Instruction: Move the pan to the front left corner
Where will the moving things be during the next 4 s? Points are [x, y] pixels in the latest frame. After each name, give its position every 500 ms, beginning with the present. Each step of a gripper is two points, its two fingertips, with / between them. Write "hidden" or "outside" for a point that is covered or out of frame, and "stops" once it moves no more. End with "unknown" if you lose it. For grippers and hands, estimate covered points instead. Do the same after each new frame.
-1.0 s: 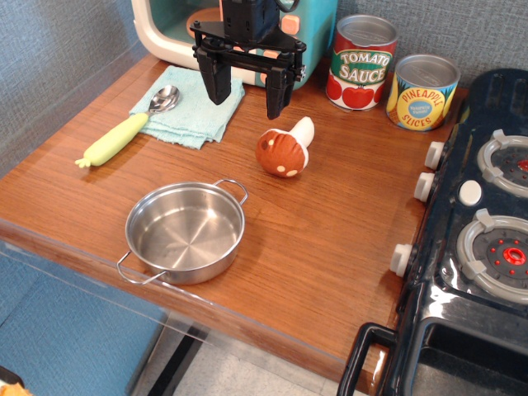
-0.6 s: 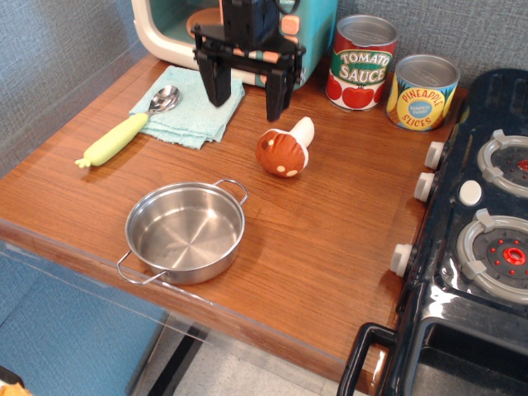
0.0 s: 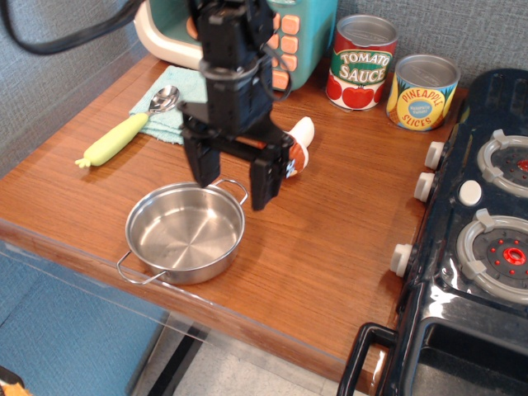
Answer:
silver metal pan: [185, 233] [185, 233] [187, 234] [178, 219] [155, 195] [128, 178] [114, 179] [117, 183] [117, 183]
black robot gripper: [206, 185]/[259, 208] [195, 237]/[244, 267] [214, 261]/[241, 284] [208, 238]/[223, 255] [187, 201]/[201, 216] [161, 183]/[176, 196] [151, 193]/[167, 205] [146, 199]/[189, 218] [146, 185]/[198, 205]

